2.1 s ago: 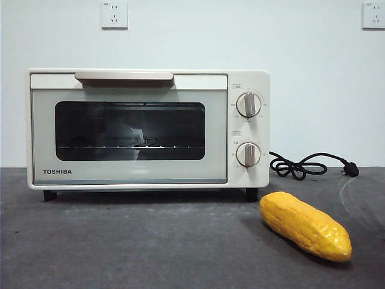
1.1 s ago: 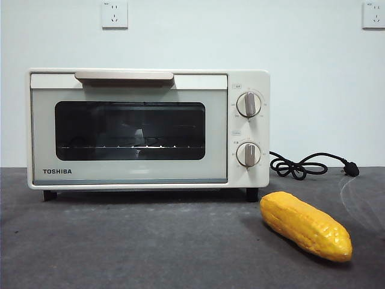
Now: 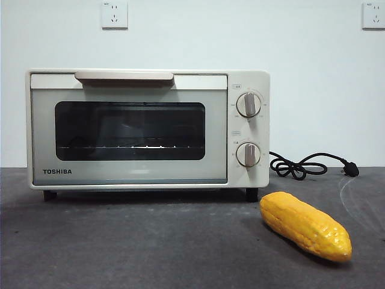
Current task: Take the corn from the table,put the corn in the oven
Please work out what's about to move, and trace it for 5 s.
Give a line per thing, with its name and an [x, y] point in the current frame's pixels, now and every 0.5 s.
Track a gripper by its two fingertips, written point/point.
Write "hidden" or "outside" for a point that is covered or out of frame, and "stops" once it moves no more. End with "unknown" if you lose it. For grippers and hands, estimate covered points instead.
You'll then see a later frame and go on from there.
yellow corn cob: [306, 226] [306, 226] [306, 226] [306, 226] [306, 226] [306, 226] [310, 222] [309, 191] [271, 80] hidden hidden
right gripper: outside outside outside [249, 110]/[309, 126] [246, 176]/[304, 179] [251, 215]/[305, 208] [267, 227]/[308, 211] [274, 195]/[302, 180] [233, 79]/[269, 65] outside outside

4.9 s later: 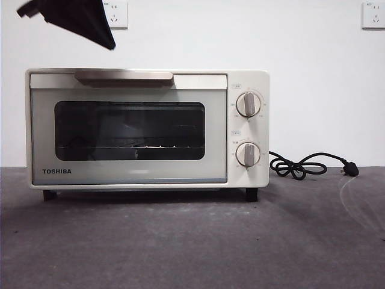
yellow corn cob: hidden hidden hidden hidden hidden hidden hidden hidden [81, 3] [82, 80] [109, 113]
oven door with glass window: [129, 128] [129, 128] [129, 128] [126, 129] [122, 138] [120, 176] [119, 197] stops
left gripper: [111, 49]/[115, 46] [114, 68]/[118, 65] [115, 75]/[120, 72] [110, 80]/[115, 77] [101, 104]/[107, 101] outside outside outside outside outside outside
right gripper: outside outside outside outside outside outside outside outside outside [64, 85]/[82, 64] [95, 117]/[109, 100]

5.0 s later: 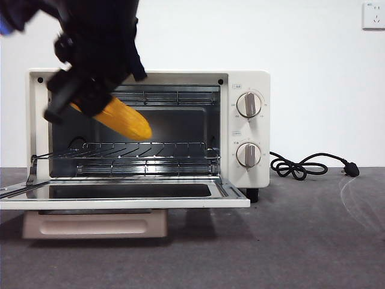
yellow corn cob: [108, 113] [131, 120] [135, 126] [137, 139] stops
right gripper: [94, 116]/[108, 99] [120, 129]/[132, 110] [126, 138]/[139, 117] [119, 150]/[141, 110] [114, 142]/[137, 101] [108, 111]/[135, 74] [108, 89]/[138, 54] outside outside outside [197, 1]/[194, 0]

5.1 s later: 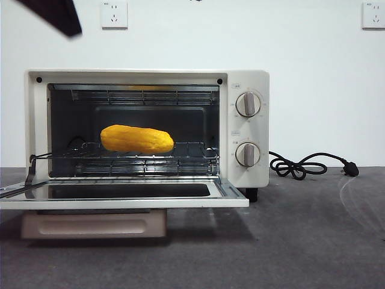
yellow corn cob: [137, 139] [137, 139] [137, 139] [137, 139] [138, 137] [143, 129] [146, 134] stops
oven door with glass window: [119, 196] [119, 196] [119, 196] [119, 196] [120, 184] [123, 136] [129, 128] stops
left gripper: [71, 37]/[81, 33] [22, 55]/[29, 51] outside outside outside [13, 99]/[17, 95] outside outside outside outside outside
right gripper: [197, 1]/[194, 0] [211, 9]/[204, 6] [227, 16]/[221, 12] [230, 17]/[224, 13] [230, 17]/[224, 13] [233, 19]/[226, 15] [233, 19]/[227, 15] [235, 21]/[229, 17] [237, 22]/[231, 18] [235, 35]/[230, 31] [223, 72]/[220, 68]

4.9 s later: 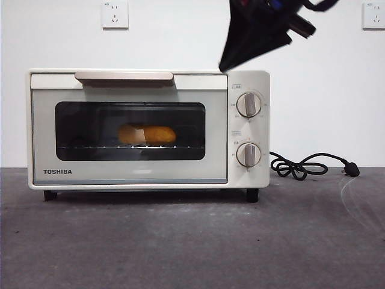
right gripper: [223, 72]/[220, 68] [226, 72]/[223, 67] [229, 72]/[226, 68] [229, 72]/[226, 68] [229, 72]/[226, 68] [229, 72]/[226, 68] [229, 72]/[226, 68] [229, 72]/[226, 68] [229, 72]/[226, 68] [229, 72]/[226, 68] [288, 93]/[283, 89]

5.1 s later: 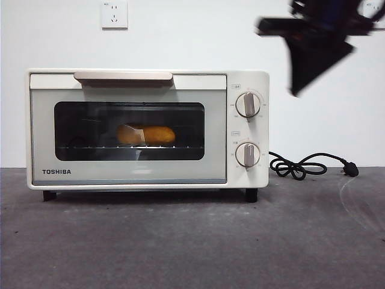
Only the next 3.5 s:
right gripper: [296, 96]/[291, 92] [348, 58]/[343, 54] outside outside outside outside outside outside

